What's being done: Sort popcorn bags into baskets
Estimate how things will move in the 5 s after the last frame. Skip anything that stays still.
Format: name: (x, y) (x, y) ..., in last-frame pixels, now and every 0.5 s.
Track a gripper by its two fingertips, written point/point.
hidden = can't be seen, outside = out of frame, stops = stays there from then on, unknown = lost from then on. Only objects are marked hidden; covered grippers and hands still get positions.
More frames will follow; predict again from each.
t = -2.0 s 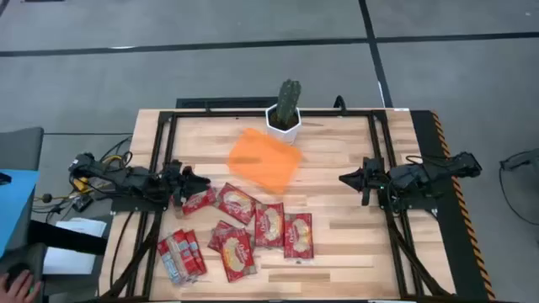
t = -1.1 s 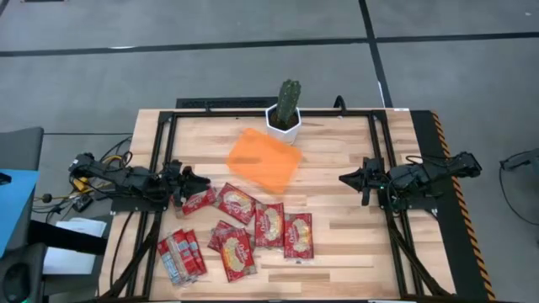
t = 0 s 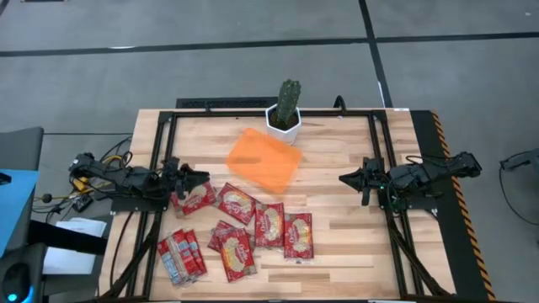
red popcorn bag: (194, 196) (194, 196) (194, 196) (194, 196) (194, 196) (194, 196) (194, 196) (194, 196) (193, 199) (193, 206) (194, 211)
robot's left gripper: (209, 173)/(208, 178) (206, 165)/(207, 169) (203, 159)/(204, 161) (195, 154)/(189, 155) (195, 144)/(190, 149) (205, 172)/(211, 177) (201, 175)/(211, 183) (200, 171)/(208, 181) (199, 178)/(205, 189) (201, 191)/(206, 197) (202, 199)/(202, 200)
robot's right gripper: (338, 179)/(338, 177) (338, 179)/(338, 177) (338, 179)/(338, 177) (338, 178)/(338, 177) (341, 166)/(341, 165) (342, 164)/(342, 163) (341, 167)/(341, 166) stops

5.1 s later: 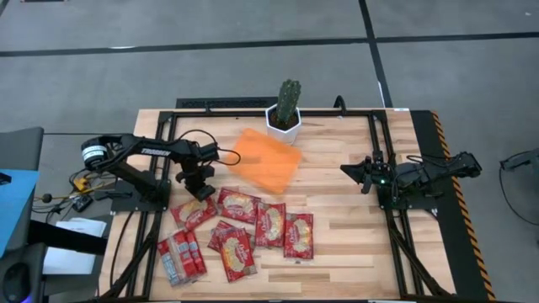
red popcorn bag: (195, 211) (206, 204) (217, 191) (255, 159) (271, 155) (275, 167) stops
robot's left gripper: (202, 200)/(202, 200) (211, 191)/(211, 191) (221, 176)/(221, 176) (257, 138)/(257, 138) (267, 144)/(267, 144) (274, 157)/(274, 157) (277, 159)/(284, 161) (260, 185)/(264, 193) (232, 213)/(237, 225) (225, 208)/(233, 216) (225, 201)/(234, 206)
robot's right gripper: (340, 168)/(340, 166) (340, 169)/(340, 167) (339, 170)/(340, 168) (339, 170)/(340, 168) (340, 167)/(341, 166) (340, 167)/(341, 166) (340, 167)/(341, 166) (340, 168)/(341, 167) (339, 169)/(340, 168) (337, 172)/(338, 171) (336, 178)/(337, 177)

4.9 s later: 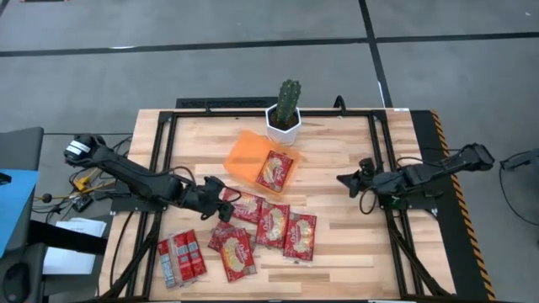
red popcorn bag: (242, 205) (242, 205) (242, 205) (246, 206) (251, 207) (245, 205) (241, 196) (243, 178) (243, 158) (245, 145) (256, 150)
robot's left gripper: (227, 203)/(235, 208) (216, 200)/(226, 203) (220, 205)/(228, 206) (228, 209)/(228, 209) (234, 209)/(234, 209) (239, 207)/(239, 207) (236, 200)/(236, 200) (242, 189)/(242, 189) (242, 149)/(242, 149) (242, 132)/(242, 132) (257, 137)/(257, 137)

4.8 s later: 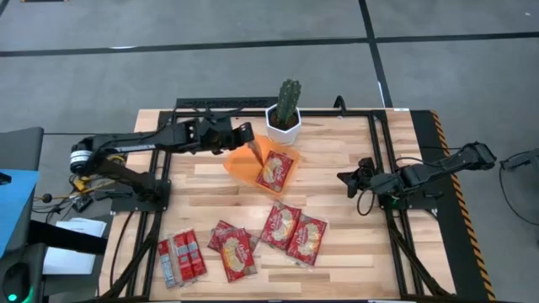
red popcorn bag: (255, 150) (257, 151) (251, 155) (247, 156) (245, 156) (246, 157) (248, 159) stops
robot's left gripper: (251, 136)/(251, 136) (262, 145)/(262, 145) (237, 146)/(240, 145) (231, 155)/(233, 156) (226, 146)/(232, 148) (227, 146)/(239, 149) (231, 149)/(238, 151) (234, 153)/(235, 153) (249, 142)/(249, 142) (239, 179)/(241, 183) (246, 201)/(252, 207)
robot's right gripper: (336, 175)/(338, 173) (336, 175)/(338, 174) (336, 175)/(338, 174) (336, 175)/(338, 174) (336, 175)/(338, 174) (336, 175)/(338, 174) (336, 175)/(338, 174) (336, 175)/(338, 174) (331, 180)/(331, 179) (328, 208)/(328, 208) (316, 229)/(317, 228)

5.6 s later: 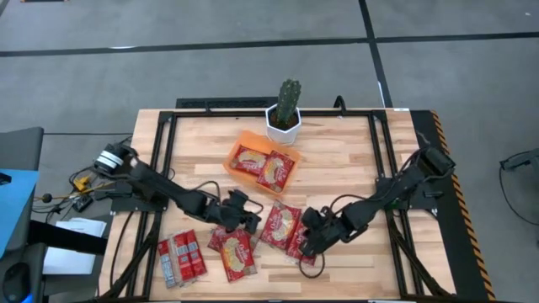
red popcorn bag: (280, 226) (281, 227) (282, 229) (283, 231) (281, 225) (265, 186) (251, 155) (250, 158) stops
robot's left gripper: (255, 214)/(262, 219) (267, 223)/(274, 228) (274, 228)/(278, 231) (275, 235)/(275, 235) (275, 229)/(275, 229) (250, 171)/(250, 171) (245, 155)/(245, 155) (242, 155)/(245, 157) (226, 170)/(233, 175) (257, 204)/(262, 210) (270, 226)/(277, 231)
robot's right gripper: (302, 235)/(302, 235) (295, 240)/(295, 239) (291, 240)/(291, 239) (302, 238)/(303, 237) (321, 226)/(322, 225) (322, 222)/(323, 221) (321, 223)/(321, 222) (320, 224)/(321, 223) (320, 234)/(320, 233) (331, 251)/(331, 251) (323, 263)/(324, 263)

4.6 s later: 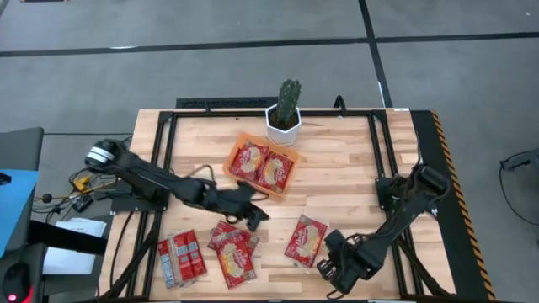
red popcorn bag: (306, 241) (306, 241) (297, 228) (290, 216) (290, 216) (287, 226) (278, 221) (279, 181) (277, 157) (273, 163) (272, 165)
robot's left gripper: (264, 212)/(270, 217) (270, 227)/(276, 232) (274, 230)/(280, 234) (274, 230)/(280, 234) (277, 228)/(277, 228) (279, 241)/(279, 241) (280, 224)/(280, 224) (282, 174)/(282, 174) (278, 148)/(278, 148) (280, 176)/(280, 176) (264, 176)/(268, 177)
robot's right gripper: (332, 255)/(332, 254) (321, 262)/(321, 261) (308, 253)/(309, 252) (282, 243)/(283, 242) (302, 240)/(303, 239) (315, 220)/(316, 219) (322, 211)/(323, 210) (323, 209)/(324, 208) (327, 208)/(327, 207) (328, 211)/(328, 210) (326, 214)/(327, 213)

